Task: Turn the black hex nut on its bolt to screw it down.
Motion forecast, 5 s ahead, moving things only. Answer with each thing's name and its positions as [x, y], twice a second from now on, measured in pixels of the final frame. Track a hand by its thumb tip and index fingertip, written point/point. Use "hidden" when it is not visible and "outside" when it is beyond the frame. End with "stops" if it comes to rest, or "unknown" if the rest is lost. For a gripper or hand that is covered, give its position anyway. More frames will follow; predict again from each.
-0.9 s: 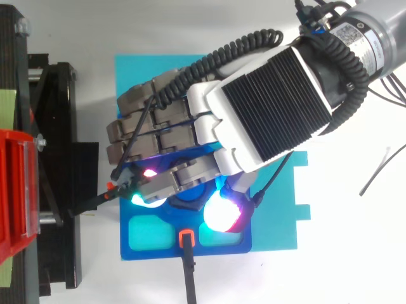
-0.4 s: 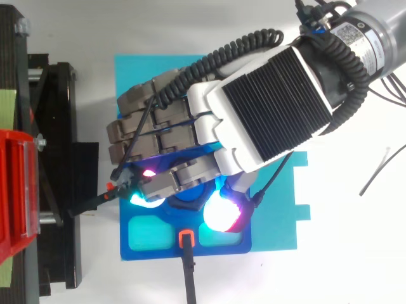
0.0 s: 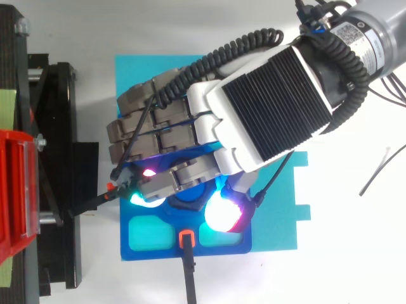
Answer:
five-fingered robot hand: [221, 218]/[145, 196] [219, 233]/[127, 213] [269, 217]/[170, 184] [361, 208]/[249, 151] [367, 191]/[261, 128] [352, 173]/[256, 108] [349, 166]/[255, 113] [357, 168]/[255, 116] stops

